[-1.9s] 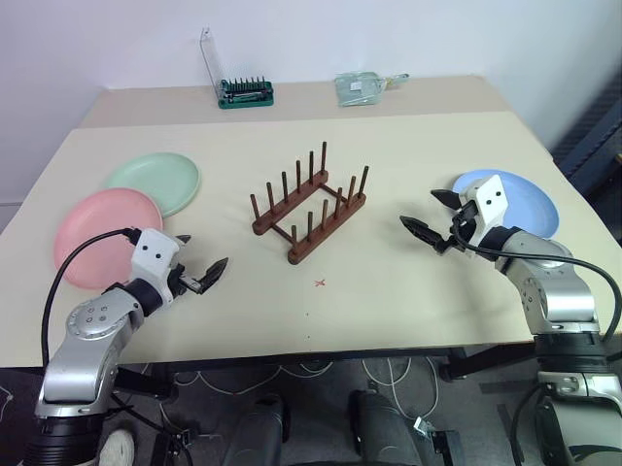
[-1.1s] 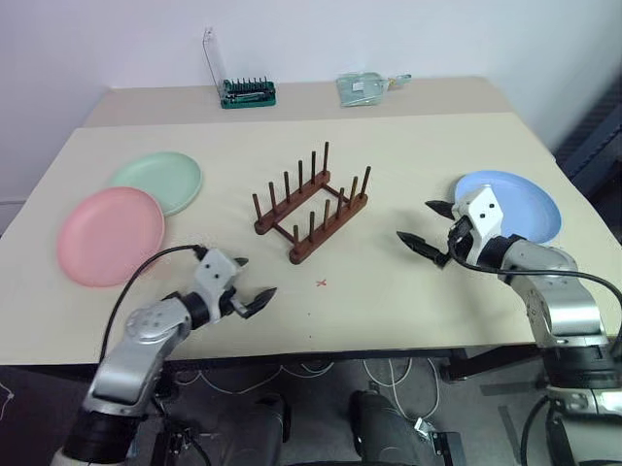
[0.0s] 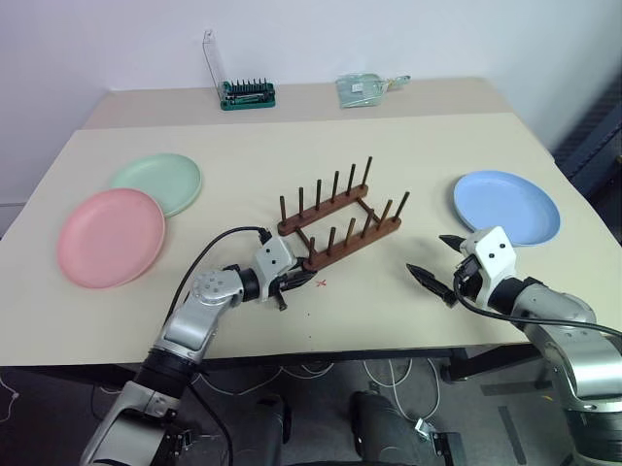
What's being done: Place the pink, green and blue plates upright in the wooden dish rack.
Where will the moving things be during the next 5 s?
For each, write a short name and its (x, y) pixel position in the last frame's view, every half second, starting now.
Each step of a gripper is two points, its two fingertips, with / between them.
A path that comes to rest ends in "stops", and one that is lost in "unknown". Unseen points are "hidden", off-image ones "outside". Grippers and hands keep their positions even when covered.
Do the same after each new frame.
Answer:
wooden dish rack: (339, 217) (357, 237) (358, 238) (357, 234) (353, 217) stops
pink plate: (110, 238) (110, 238) (110, 238) (110, 238) (110, 238) (110, 238) (110, 238) (117, 221) (129, 193) (214, 140) (309, 88)
left gripper: (318, 271)/(304, 258) (314, 289)/(302, 250) (286, 287)/(284, 282) (319, 293)/(316, 286) (308, 261)/(305, 256) (231, 238)/(198, 224) (87, 249)/(69, 250) (71, 242)/(63, 247) (76, 216)/(70, 218) (154, 147)/(149, 148) (241, 81)/(235, 83)
right gripper: (406, 264)/(438, 236) (408, 270)/(440, 243) (415, 273)/(419, 268) (411, 269)/(415, 265) (403, 253)/(408, 249) (384, 247)/(388, 244) (361, 247)/(365, 244) (355, 248)/(359, 245) (356, 252)/(360, 248) (328, 203)/(329, 222) (303, 152)/(302, 192)

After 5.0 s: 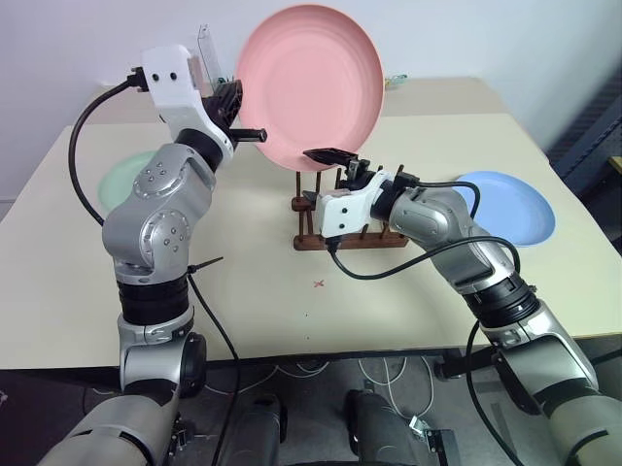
pink plate: (309, 88) (316, 95) (390, 56) (404, 111) (407, 157) (408, 172) (410, 178) stops
green plate: (153, 185) (153, 185) (153, 185) (153, 185) (153, 185) (153, 185) (152, 185) (156, 175) (178, 128) (251, 85) (307, 77)
left gripper: (241, 81)/(235, 83) (260, 77)/(229, 83) (246, 147)/(206, 138) (290, 233)/(262, 202) (308, 254)/(281, 219) (267, 221)/(233, 199) (193, 183)/(157, 182) (147, 191)/(136, 195) (143, 147)/(135, 149) (196, 102)/(190, 103) (246, 88)/(239, 89)
right gripper: (303, 152)/(302, 192) (311, 159)/(314, 174) (375, 113)/(393, 110) (402, 125)/(425, 124) (404, 140)/(428, 142) (395, 117)/(431, 94) (336, 138)/(370, 82) (291, 183)/(315, 129) (293, 193)/(316, 141) (304, 158)/(309, 168) (312, 142)/(314, 171)

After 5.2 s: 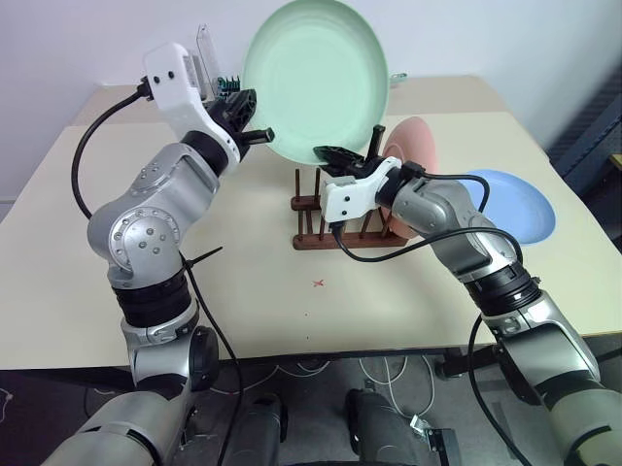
pink plate: (410, 178) (410, 178) (410, 178) (410, 178) (410, 178) (410, 178) (410, 178) (410, 178) (415, 176) (424, 173) (424, 173)
green plate: (316, 82) (319, 125) (322, 169) (324, 213) (329, 217) (348, 243) (350, 256) (351, 258) (350, 253) (353, 208) (364, 82)
left gripper: (255, 90)/(247, 91) (264, 131)/(243, 128) (272, 193)/(250, 178) (281, 254)/(257, 227) (280, 253)/(258, 227) (286, 251)/(260, 228) (290, 250)/(266, 226) (290, 249)/(265, 225) (290, 249)/(266, 225) (288, 248)/(264, 225) (279, 247)/(253, 225)
right gripper: (313, 149)/(320, 163) (326, 140)/(331, 148) (342, 129)/(348, 132) (359, 118)/(365, 116) (357, 166)/(362, 157) (392, 226)/(385, 274) (386, 267)/(389, 308) (394, 273)/(399, 303) (386, 269)/(393, 285) (380, 251)/(382, 257) (375, 158)/(369, 165)

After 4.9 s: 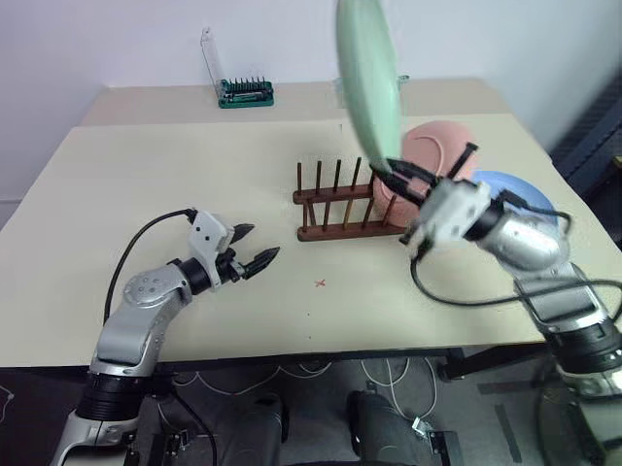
green plate: (369, 76) (340, 106) (358, 126) (368, 147) (363, 156) (357, 165) (358, 169) stops
blue plate: (505, 207) (505, 207) (505, 207) (505, 207) (505, 207) (505, 207) (505, 207) (557, 144) (423, 33) (323, 94) (313, 153)
left gripper: (280, 248)/(255, 225) (275, 246)/(249, 225) (274, 248)/(248, 227) (275, 251)/(250, 229) (285, 256)/(261, 231) (294, 261)/(272, 234) (294, 267)/(273, 239) (293, 264)/(271, 238) (279, 255)/(254, 231) (259, 256)/(233, 234) (257, 256)/(231, 235)
right gripper: (385, 159)/(372, 169) (336, 155)/(359, 148) (354, 162)/(375, 155) (373, 177)/(394, 170) (415, 204)/(441, 187) (457, 230)/(488, 204) (484, 239)/(502, 222) (520, 178)/(528, 169) (403, 54)/(426, 47) (314, 94)/(336, 92) (306, 137)/(325, 135)

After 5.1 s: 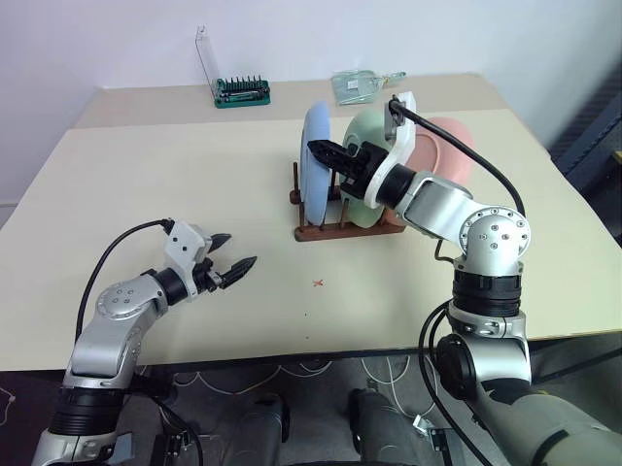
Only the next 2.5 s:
blue plate: (315, 163) (314, 172) (313, 172) (309, 174) stops
left gripper: (258, 256)/(231, 235) (261, 259)/(236, 238) (302, 271)/(280, 244) (318, 275)/(296, 245) (317, 267)/(296, 238) (322, 260)/(301, 230)
right gripper: (307, 144)/(326, 142) (321, 97)/(348, 83) (453, 139)/(459, 133) (461, 170)/(466, 165) (459, 159)/(464, 154) (450, 151)/(454, 146)

